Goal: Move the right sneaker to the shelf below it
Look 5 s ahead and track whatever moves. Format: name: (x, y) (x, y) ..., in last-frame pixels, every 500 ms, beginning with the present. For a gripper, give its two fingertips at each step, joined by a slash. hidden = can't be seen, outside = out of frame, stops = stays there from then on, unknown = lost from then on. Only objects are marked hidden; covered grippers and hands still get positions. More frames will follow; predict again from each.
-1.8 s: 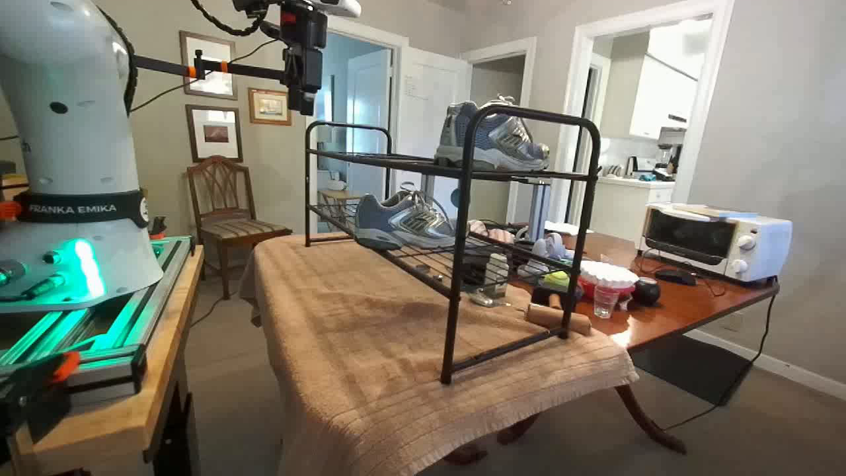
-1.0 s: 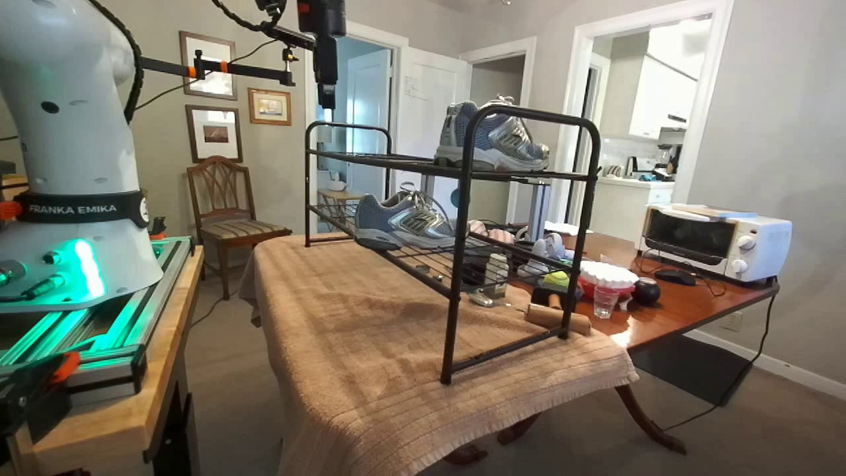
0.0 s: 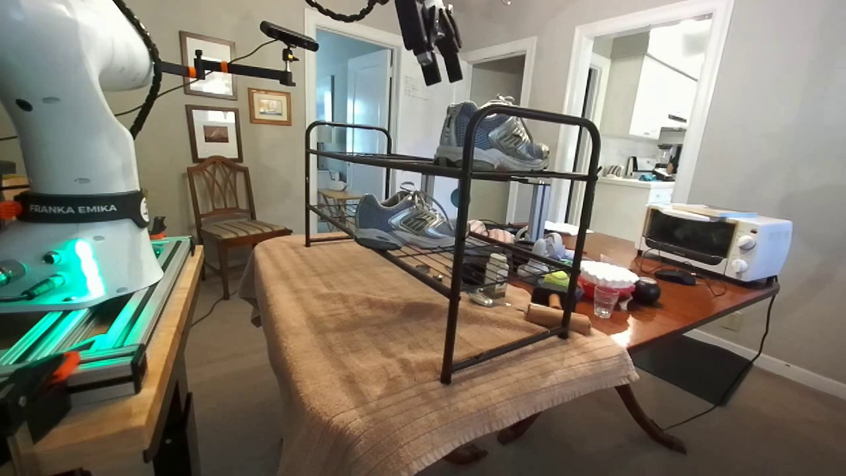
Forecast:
blue and grey sneaker: (490, 140) (490, 140) (490, 140) (490, 140) (481, 136) (464, 132) (434, 116) (394, 109) (367, 109) (355, 107) (345, 116)
gripper: (435, 84)/(455, 82) (443, 103)/(469, 100) (439, 122)/(467, 118) (440, 137)/(462, 134) (450, 142)/(456, 141) (449, 142)/(452, 141) (429, 123)/(431, 123) (386, 111)/(388, 111) (355, 118)/(357, 118) (349, 107)/(350, 107) (325, 115)/(329, 116)

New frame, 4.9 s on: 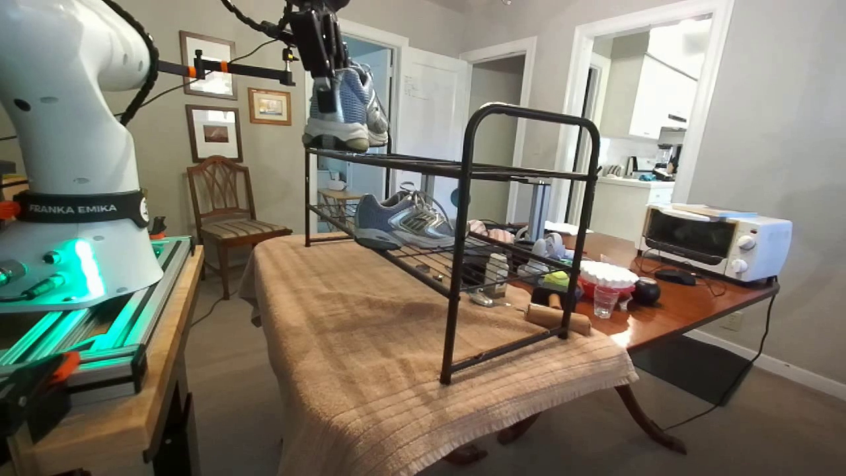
blue and grey sneaker: (346, 114) (335, 134) (326, 156) (318, 179) (325, 201) (354, 213) (383, 216) (403, 227) (422, 235) (434, 240) (436, 241)
gripper: (329, 113)/(332, 114) (297, 129)/(304, 131) (269, 145)/(278, 148) (253, 165)/(264, 168) (260, 187)/(270, 190) (298, 206)/(307, 207) (340, 211)/(348, 213) (360, 227)/(367, 228) (384, 238)/(391, 238) (396, 246)/(402, 245) (398, 247)/(404, 247)

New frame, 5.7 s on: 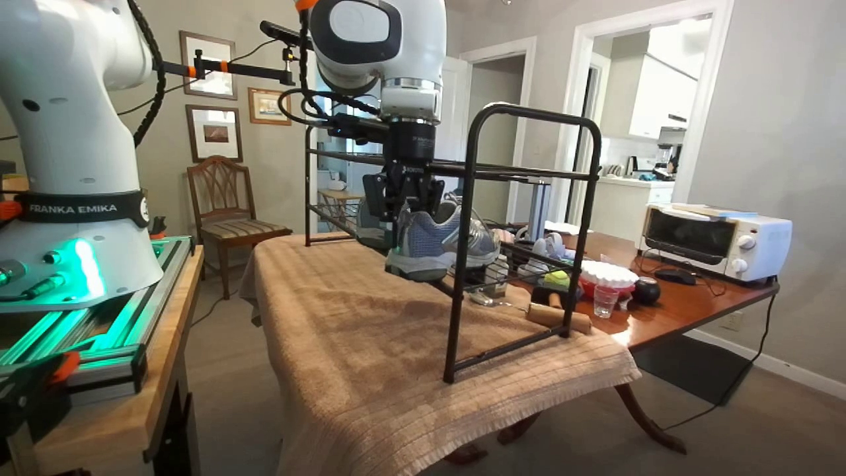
blue and grey sneaker: (440, 243) (440, 243) (440, 242) (435, 240) (427, 237) stops
gripper: (392, 247)/(415, 245) (384, 241)/(424, 236) (391, 242)/(423, 234) (401, 239)/(421, 233) (408, 232)/(419, 226) (408, 229)/(419, 221) (403, 242)/(416, 228) (401, 247)/(414, 228) (404, 248)/(414, 232) (407, 247)/(414, 234) (402, 244)/(410, 225)

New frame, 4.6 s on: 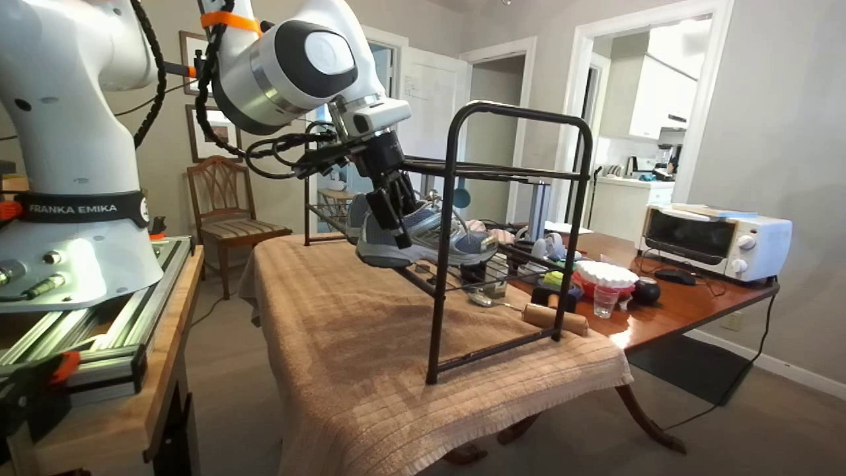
gripper: (406, 246)/(414, 233) (402, 243)/(410, 225) (415, 220)/(422, 207) (406, 224)/(418, 214) (396, 235)/(410, 228) (400, 229)/(415, 225) (396, 229)/(413, 226) (396, 227)/(416, 225) (396, 225)/(417, 223) (392, 224)/(417, 222) (378, 223)/(412, 222)

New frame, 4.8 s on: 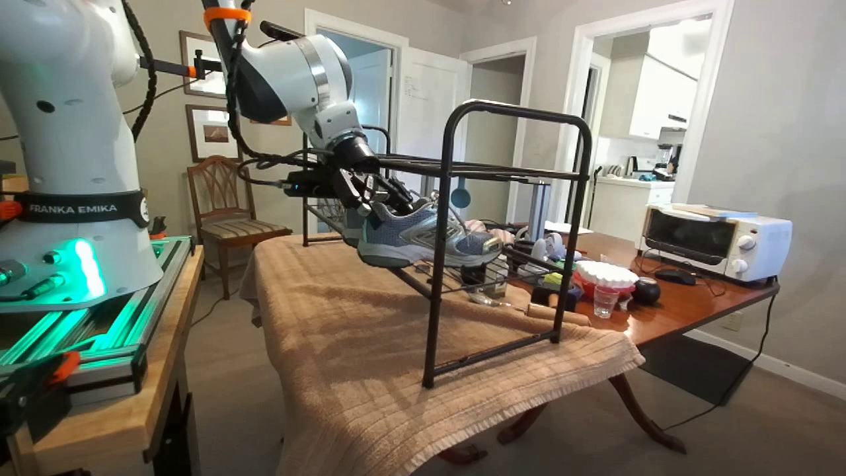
gripper: (383, 225)/(414, 223) (374, 218)/(410, 219) (365, 216)/(404, 217) (360, 205)/(401, 209) (347, 198)/(390, 207) (337, 191)/(382, 204) (320, 181)/(371, 200) (315, 167)/(369, 188) (314, 161)/(366, 185) (315, 158)/(363, 181) (325, 144)/(367, 165)

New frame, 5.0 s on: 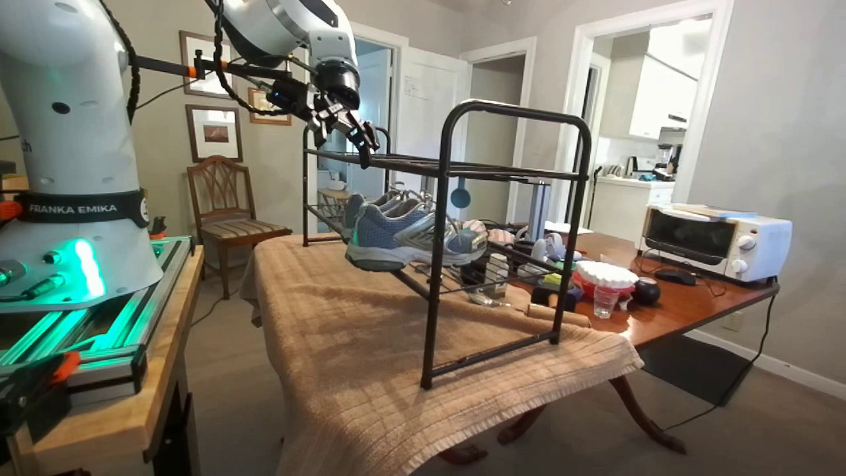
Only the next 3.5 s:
gripper: (325, 144)/(367, 165) (342, 133)/(380, 145) (354, 124)/(384, 129) (357, 119)/(377, 118) (357, 117)/(371, 116) (366, 108)/(369, 112) (390, 97)/(383, 106) (395, 96)/(386, 106)

